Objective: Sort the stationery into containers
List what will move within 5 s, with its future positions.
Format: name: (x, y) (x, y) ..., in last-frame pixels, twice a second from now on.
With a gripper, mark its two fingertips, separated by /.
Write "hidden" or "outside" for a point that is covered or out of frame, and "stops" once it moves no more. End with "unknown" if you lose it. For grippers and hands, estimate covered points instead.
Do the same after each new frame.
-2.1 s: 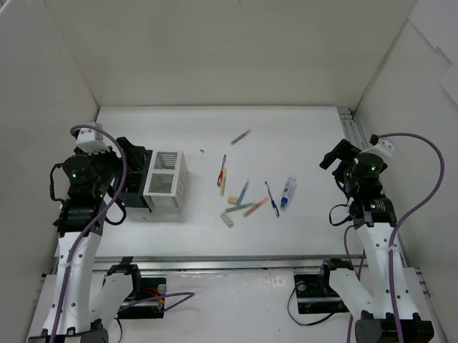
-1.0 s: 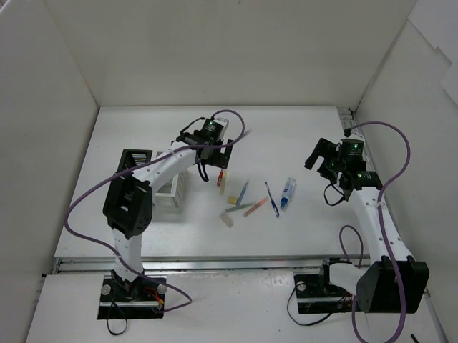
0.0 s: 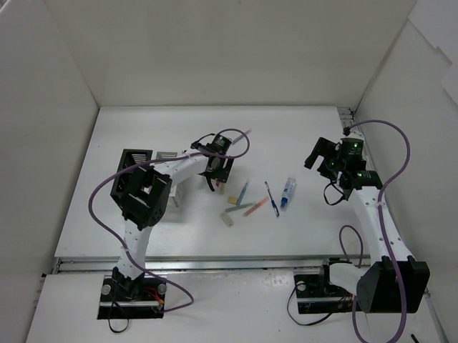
red pen: (222, 170) (220, 170) (218, 168) (216, 163) (216, 172) (218, 190) (217, 185) (214, 153) (211, 138) (206, 141) (203, 140)
robot's left gripper: (203, 175)/(221, 181) (213, 177)/(218, 179) (218, 179)/(219, 180) (209, 157)/(211, 157) (212, 191)/(214, 191) (216, 205)/(218, 205) (211, 201)/(219, 202) (179, 168)/(204, 171) (183, 143)/(208, 141) (195, 134)/(207, 132) (211, 132)/(214, 132)
robot's right gripper: (307, 161)/(331, 171) (307, 161)/(331, 172) (307, 161)/(331, 172) (281, 165)/(305, 158) (240, 177)/(238, 145) (232, 201)/(221, 182) (223, 194)/(222, 192) (216, 158)/(217, 155) (208, 150)/(210, 149) (204, 153)/(206, 152) (202, 157)/(212, 147)

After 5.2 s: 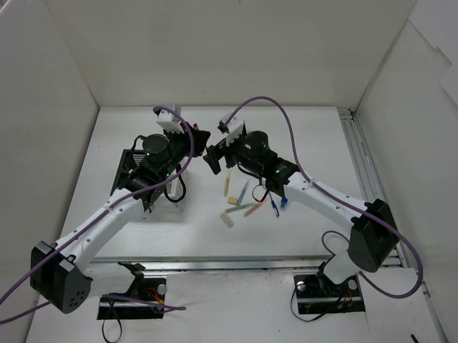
red pen: (203, 140) hidden hidden (163, 161) hidden hidden hidden hidden hidden (163, 161) (163, 161)
blue pen: (272, 199) (272, 199) (272, 199) (272, 199) (272, 199) hidden hidden hidden (245, 197) (242, 194) hidden
robot's left gripper: (206, 131)/(208, 132) (148, 128)/(150, 128) (160, 145)/(163, 145) (151, 152)/(172, 146) (155, 146)/(182, 143) (155, 158)/(182, 156) (153, 157)/(181, 157) (197, 163)/(213, 186) (230, 173)/(229, 204) (239, 188)/(237, 205) (237, 192)/(237, 194)
robot's right gripper: (203, 158)/(223, 140) (242, 164)/(266, 155) (262, 173)/(288, 169) (275, 180)/(301, 178) (268, 202)/(293, 200) (267, 216)/(283, 214) (268, 208)/(271, 208) (267, 192)/(269, 191) (251, 207)/(253, 206) (244, 201)/(246, 200) (240, 191)/(244, 190)

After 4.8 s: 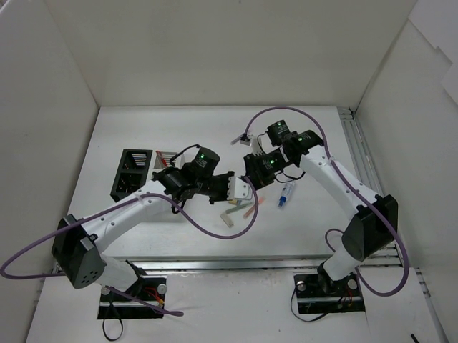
blue pen: hidden hidden (169, 132) (164, 142) (172, 163) (172, 163) hidden (172, 163) (172, 163) (172, 163) hidden
yellow highlighter: hidden (227, 182) (227, 182) (227, 182) (227, 182) (227, 182) (227, 182) (227, 182) (226, 181) (217, 168) (200, 143)
robot's left gripper: (237, 195)/(237, 197) (221, 168)/(222, 170) (165, 125)/(167, 125) (163, 140)/(165, 140) (150, 144)/(172, 141) (197, 141)/(222, 146) (211, 161)/(233, 167) (214, 175)/(230, 179) (224, 182)/(226, 183) (221, 172)/(223, 173) (176, 159)/(178, 159)
robot's right gripper: (242, 195)/(243, 194) (250, 172)/(270, 167) (282, 163)/(308, 166) (287, 165)/(313, 168) (289, 169)/(315, 172) (290, 175)/(316, 180) (294, 178)/(320, 186) (300, 177)/(327, 186) (300, 179)/(327, 188) (296, 180)/(323, 187) (285, 178)/(312, 181)

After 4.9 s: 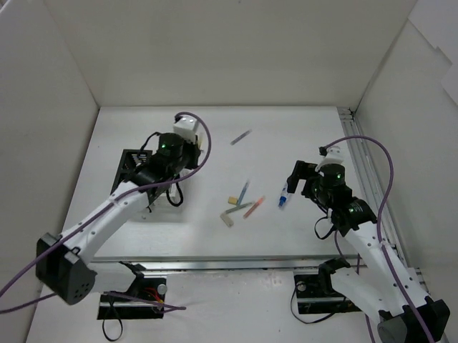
blue highlighter: (243, 192) (243, 192) (243, 192) (243, 192) (243, 192) (243, 192) (241, 191) (237, 171) (180, 156) hidden hidden
yellow eraser: (233, 200) (233, 200) (233, 200) (233, 200) (233, 200) (233, 200) hidden hidden (202, 175) stops
robot's left gripper: (196, 151)/(198, 151) (160, 173)/(162, 173) (154, 174)/(163, 172) (180, 164)/(205, 172) (232, 163)/(251, 175) (238, 183)/(253, 194) (244, 187)/(246, 189) (251, 165)/(252, 166) (178, 146)/(180, 146) (152, 169)/(153, 168) (149, 172)/(172, 168)
robot's right gripper: (288, 179)/(314, 182) (283, 179)/(309, 180) (281, 179)/(307, 180) (278, 180)/(304, 183) (290, 182)/(316, 190) (294, 185)/(320, 193) (295, 186)/(320, 194) (296, 184)/(322, 192) (295, 181)/(321, 188) (290, 179)/(315, 185) (290, 180)/(315, 185)

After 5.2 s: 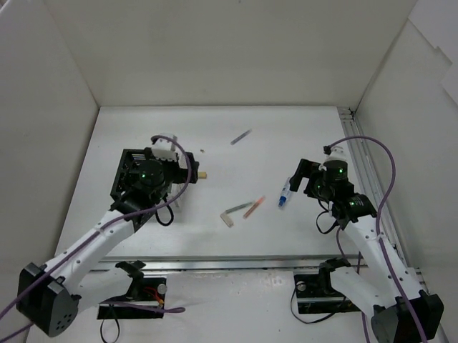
green highlighter: (239, 207) (239, 207) (239, 207) (238, 205) (237, 202) hidden (154, 146) hidden hidden hidden hidden
robot's left gripper: (172, 159)/(199, 163) (233, 180)/(248, 198) (229, 190)/(242, 209) (235, 197)/(244, 211) (240, 197)/(240, 198) (200, 151)/(202, 152) (154, 163)/(156, 163) (149, 172)/(174, 166) (226, 160)/(247, 174) (246, 187)/(262, 204) (258, 202)/(259, 203)
robot's right gripper: (291, 180)/(316, 186) (296, 191)/(321, 199) (296, 193)/(322, 201) (296, 193)/(322, 201) (298, 193)/(323, 201) (298, 191)/(324, 199) (298, 190)/(324, 198) (298, 190)/(323, 197) (299, 184)/(323, 195) (301, 186)/(325, 197) (304, 186)/(329, 198)

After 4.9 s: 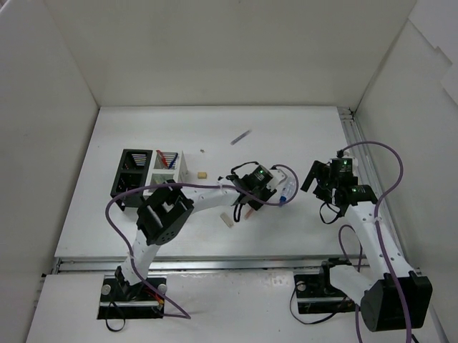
orange highlighter: (254, 207) (242, 193) hidden hidden hidden hidden hidden hidden (162, 186) hidden hidden
robot's left gripper: (257, 201)/(261, 205) (246, 188)/(248, 189) (184, 152)/(187, 152) (150, 167)/(152, 166) (151, 171)/(154, 171) (149, 161)/(152, 160) (145, 172)/(155, 167) (150, 157)/(178, 153) (224, 119)/(242, 133) (234, 138)/(249, 150) (231, 138)/(247, 141)

